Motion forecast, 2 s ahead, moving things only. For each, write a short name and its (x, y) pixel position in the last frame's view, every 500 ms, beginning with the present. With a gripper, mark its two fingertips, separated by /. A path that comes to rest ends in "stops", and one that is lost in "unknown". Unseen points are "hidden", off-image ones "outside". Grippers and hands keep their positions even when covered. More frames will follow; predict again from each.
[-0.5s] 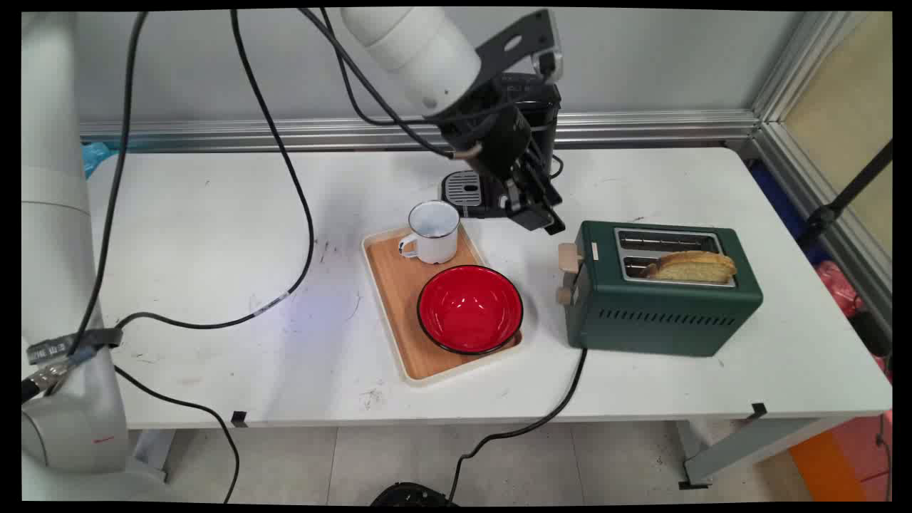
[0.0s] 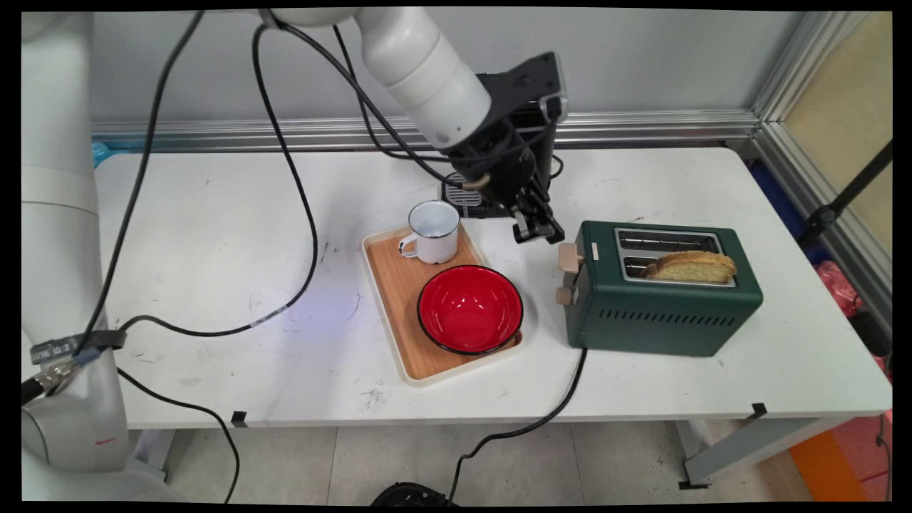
beige toaster lever: (569, 258) (568, 258) (567, 266) (565, 273) (562, 279)
robot gripper: (559, 235)/(553, 239) (565, 248)/(563, 254) (571, 256)/(570, 264) (570, 265)/(569, 270) (566, 270)/(565, 276)

